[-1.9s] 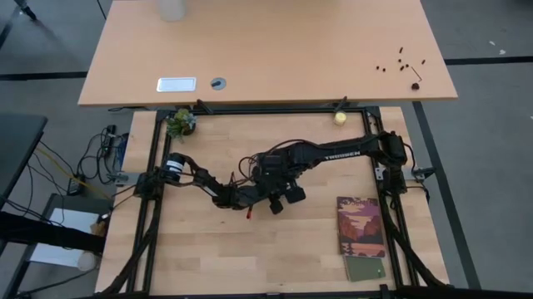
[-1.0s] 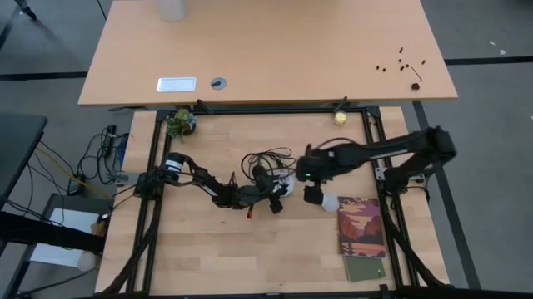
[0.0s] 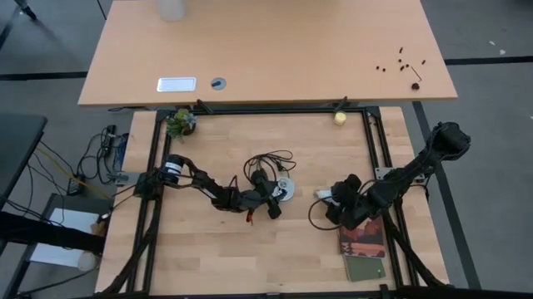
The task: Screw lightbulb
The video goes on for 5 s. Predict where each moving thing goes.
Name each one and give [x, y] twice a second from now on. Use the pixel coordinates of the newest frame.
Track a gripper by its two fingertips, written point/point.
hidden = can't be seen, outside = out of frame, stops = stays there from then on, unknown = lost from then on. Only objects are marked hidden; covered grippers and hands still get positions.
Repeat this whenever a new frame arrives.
white lightbulb: [326, 197] [320, 198] [314, 200] [298, 194] [286, 186] [280, 183] stops
robot's right gripper: [323, 200]/[331, 187] [320, 201]/[326, 189] [313, 209]/[316, 195] [298, 190]/[301, 175] [289, 189]/[289, 174] [288, 188]/[287, 174] [282, 192]/[280, 177] [289, 190]/[288, 175] [288, 189]/[288, 174] [286, 196]/[286, 181] [286, 190]/[288, 176]

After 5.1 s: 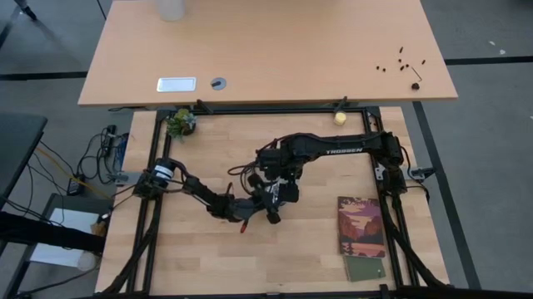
robot's left gripper: [280, 181]/[287, 194] [276, 182]/[284, 195] [273, 182]/[281, 193] [272, 191]/[280, 203] [273, 186]/[282, 197] [271, 186]/[280, 198] [271, 184]/[280, 194] [279, 182]/[287, 193] [280, 183]/[286, 191] [278, 182]/[287, 195] [271, 185]/[281, 198]
robot's right gripper: [286, 190]/[288, 176] [284, 191]/[287, 176] [275, 189]/[279, 175] [278, 196]/[278, 180] [279, 192]/[278, 177] [278, 189]/[277, 174] [279, 188]/[278, 173] [281, 190]/[280, 175] [275, 195]/[273, 180] [283, 189]/[282, 174] [283, 187]/[282, 172]

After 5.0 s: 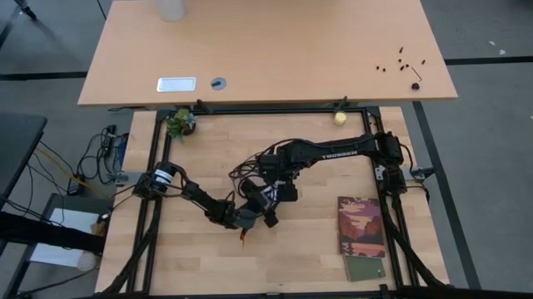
robot's left gripper: [271, 185]/[281, 198] [272, 182]/[280, 193] [275, 184]/[281, 192] [279, 185]/[284, 193] [279, 184]/[284, 192] [279, 184]/[284, 192] [280, 185]/[285, 193] stops
robot's right gripper: [283, 187]/[282, 172] [283, 188]/[283, 173] [284, 186]/[284, 171] [299, 187]/[300, 172] [299, 189]/[299, 174] [290, 190]/[291, 175] [278, 189]/[277, 174] [283, 193]/[276, 179] [285, 197]/[274, 184] [284, 196]/[281, 182] [279, 199]/[281, 185]

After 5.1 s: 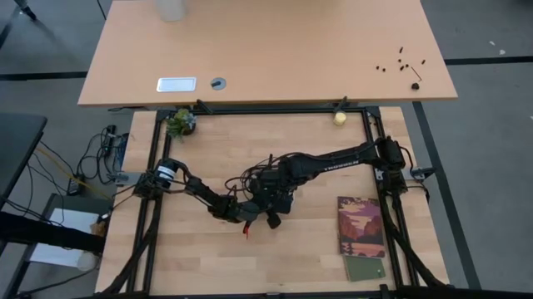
robot's right gripper: [279, 199]/[281, 185] [275, 196]/[283, 184] [276, 199]/[281, 181] [277, 199]/[281, 178] [277, 188]/[280, 166] [304, 179]/[287, 165] [298, 187]/[281, 176] [292, 194]/[274, 183] [291, 196]/[275, 187] [288, 196]/[278, 186] [287, 195]/[277, 183]

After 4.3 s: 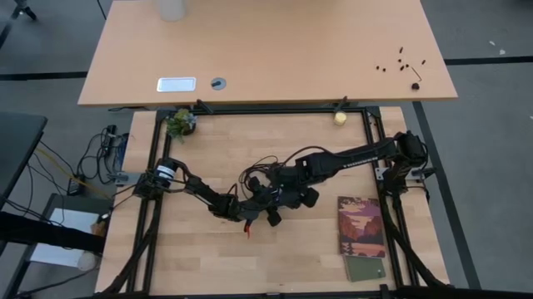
robot's right gripper: [289, 195]/[277, 186] [284, 195]/[274, 183] [290, 196]/[277, 186] [296, 201]/[281, 193] [291, 205]/[278, 195] [289, 202]/[281, 189] [285, 199]/[283, 184] [281, 195]/[285, 181] [278, 193]/[287, 182] [278, 201]/[287, 184] [285, 205]/[287, 184]

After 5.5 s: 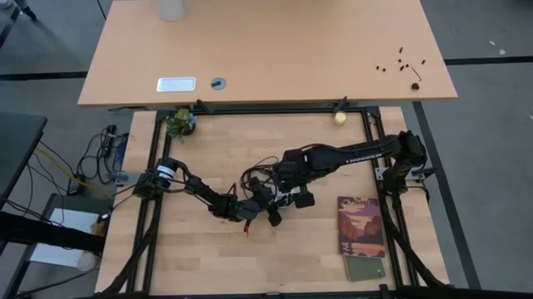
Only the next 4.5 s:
robot's right gripper: [294, 195]/[289, 173] [298, 195]/[286, 176] [294, 198]/[280, 180] [287, 203]/[273, 186] [284, 198]/[274, 185] [289, 197]/[280, 183] [292, 200]/[285, 185] [288, 198]/[282, 183] stops

